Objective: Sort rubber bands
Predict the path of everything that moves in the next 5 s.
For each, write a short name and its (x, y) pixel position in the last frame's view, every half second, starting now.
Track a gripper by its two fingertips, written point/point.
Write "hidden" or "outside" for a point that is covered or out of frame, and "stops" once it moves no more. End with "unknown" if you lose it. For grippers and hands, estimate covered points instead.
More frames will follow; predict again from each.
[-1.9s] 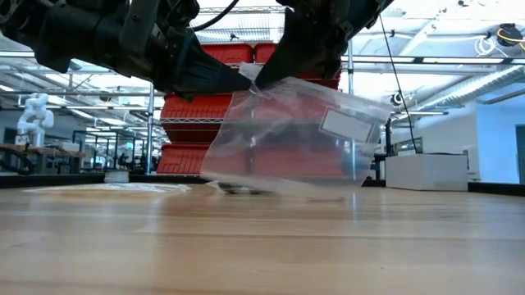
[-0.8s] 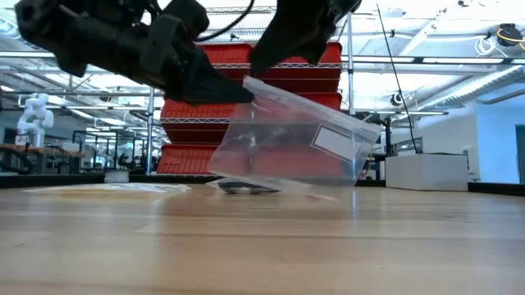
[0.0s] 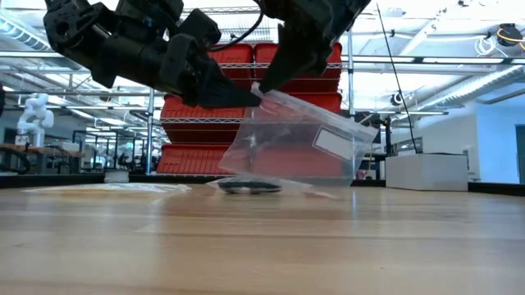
clear zip bag with white label: (297, 144) (276, 139) (275, 133) (277, 127) (280, 131) (281, 131) (279, 131) (276, 133) (269, 135) (262, 138) (256, 138)
robot's left gripper: (260, 103)/(260, 103) (257, 85)/(257, 85) (254, 75)/(254, 75) (251, 77)/(251, 77) (249, 89)/(249, 89) stops
robot's right gripper: (261, 90)/(262, 92) (272, 97)/(273, 98) (311, 118)/(311, 118) (341, 126)/(341, 127) (332, 99)/(333, 103) (286, 89)/(286, 89) (283, 90)/(283, 90) (281, 96)/(281, 96) (274, 108)/(274, 108) (269, 111)/(269, 111) (264, 110)/(264, 110)

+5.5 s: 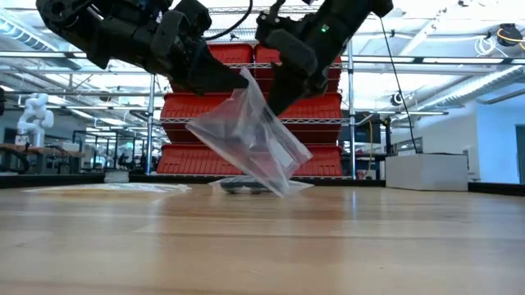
clear zip bag with white label: (251, 138) (235, 125) (243, 105) (239, 119) (235, 119) (228, 104) (215, 104) (216, 109) (227, 116) (260, 125) (227, 125)
robot's left gripper: (247, 83)/(247, 83) (245, 68)/(245, 68) (245, 73)/(245, 73) (244, 70)/(244, 70) (245, 72)/(245, 72) (248, 47)/(248, 47) (247, 51)/(247, 51) (247, 49)/(247, 49) (243, 63)/(243, 63) (229, 95)/(229, 95) (203, 77)/(203, 77)
robot's right gripper: (262, 119)/(265, 120) (244, 104)/(244, 104) (235, 92)/(235, 92) (227, 94)/(230, 99) (230, 101)/(233, 107) (226, 99)/(226, 99) (219, 87)/(219, 87) (207, 84)/(208, 84) (235, 119)/(235, 119) (266, 62)/(267, 66) (272, 108)/(277, 111)

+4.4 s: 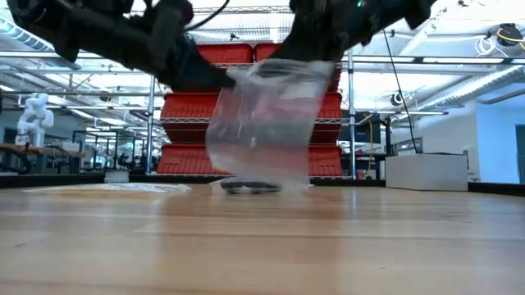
clear zip bag with white label: (267, 125) (231, 128) (211, 116) (207, 114) (204, 114) (205, 107) (206, 98) (195, 71) (195, 71) (194, 78) (195, 78)
robot's left gripper: (235, 82)/(235, 82) (211, 85)/(211, 85) (179, 72)/(179, 72) (172, 62)/(172, 62) (173, 65)/(173, 65) (173, 67)/(173, 67) (172, 53)/(172, 53) (162, 32)/(162, 32) (162, 33)/(162, 33) (163, 39)/(163, 39) (163, 38)/(163, 38)
robot's right gripper: (260, 71)/(260, 73) (272, 98)/(277, 102) (267, 142)/(268, 140) (257, 175)/(257, 171) (257, 177)/(256, 176) (263, 138)/(263, 138) (271, 113)/(271, 114) (279, 161)/(279, 160) (265, 180)/(264, 179) (269, 191)/(268, 190) (284, 163)/(284, 163)

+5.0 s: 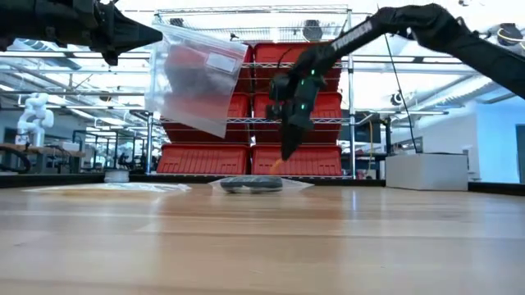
clear zip bag with white label: (195, 78) (198, 92) (202, 105) (206, 117) (213, 114) (217, 111) (219, 105) (218, 107) (216, 107) stops
orange rubber band: (275, 168) (264, 108) (247, 69) (233, 52) (230, 52) (230, 52) (227, 59) (226, 64) (223, 65) (222, 68) (218, 74)
robot's left gripper: (163, 38)/(163, 38) (168, 53)/(168, 53) (179, 64)/(179, 64) (185, 75)/(185, 75) (192, 71)/(192, 71) (193, 69)/(193, 69) (195, 62)/(195, 62) stops
robot's right gripper: (284, 163)/(284, 163) (284, 99)/(284, 99) (254, 53)/(254, 53) (247, 40)/(247, 40) (246, 41)/(246, 41) (246, 41)/(246, 41) (244, 56)/(244, 56) (241, 64)/(241, 64) (240, 57)/(240, 57) (241, 62)/(241, 62) (239, 68)/(239, 68)

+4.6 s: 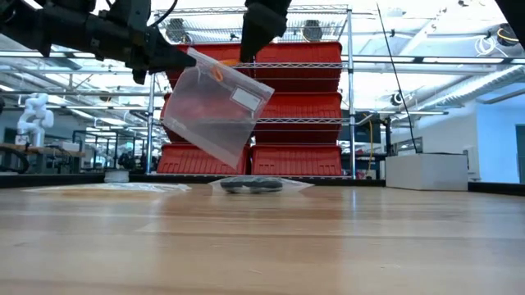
clear zip bag with white label: (217, 107) (212, 110) (208, 112) (204, 114) (204, 114) (202, 114) (202, 116) (199, 113) (210, 112) (224, 109) (225, 110)
orange rubber band: (221, 69) (217, 75) (212, 82) (209, 87) (210, 89) (209, 97) (209, 98) (212, 98) (221, 89) (226, 83) (226, 83)
robot's left gripper: (195, 62)/(195, 62) (194, 63)/(194, 63) (194, 66)/(194, 66) (196, 69)/(196, 69) (203, 73)/(203, 73) (202, 76)/(202, 76) (202, 76)/(202, 76) (203, 73)/(203, 73) (206, 66)/(206, 66) stops
robot's right gripper: (242, 61)/(242, 61) (237, 73)/(237, 73) (227, 77)/(227, 77) (223, 83)/(223, 83) (221, 87)/(221, 87) (214, 96)/(214, 96) (216, 95)/(216, 95) (214, 94)/(222, 95) (225, 77)/(226, 77) (270, 50)/(270, 50) (297, 88)/(297, 88)

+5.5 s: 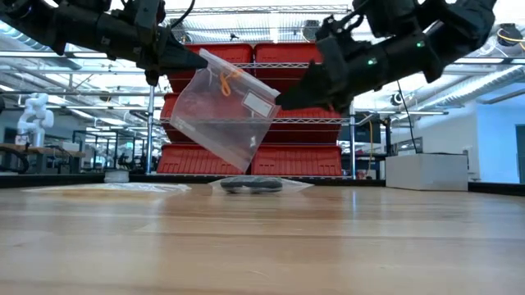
clear zip bag with white label: (224, 110) (234, 106) (244, 102) (223, 95) (221, 78) (226, 86) (228, 97) (223, 87) (218, 77) stops
orange rubber band: (227, 82) (243, 98) (259, 113) (244, 109) (235, 98) (235, 107) (241, 118) (240, 106) (238, 95) (235, 95) (235, 98)
robot's left gripper: (206, 64)/(206, 64) (207, 62)/(207, 62) (213, 71)/(213, 70) (219, 72)/(218, 66) (210, 48)/(209, 43) (210, 41)/(210, 40) (209, 56)/(209, 55) (196, 91)/(196, 90) (186, 47)/(186, 47) (180, 42)/(180, 42) (180, 42)/(180, 42)
robot's right gripper: (275, 102)/(281, 107) (268, 92)/(269, 93) (263, 71)/(263, 71) (260, 68)/(260, 68) (271, 59)/(271, 59) (277, 72)/(277, 72) (273, 67)/(277, 68) (282, 72)/(288, 74) (283, 150)/(285, 150) (270, 181)/(272, 180) (268, 186)/(268, 185)

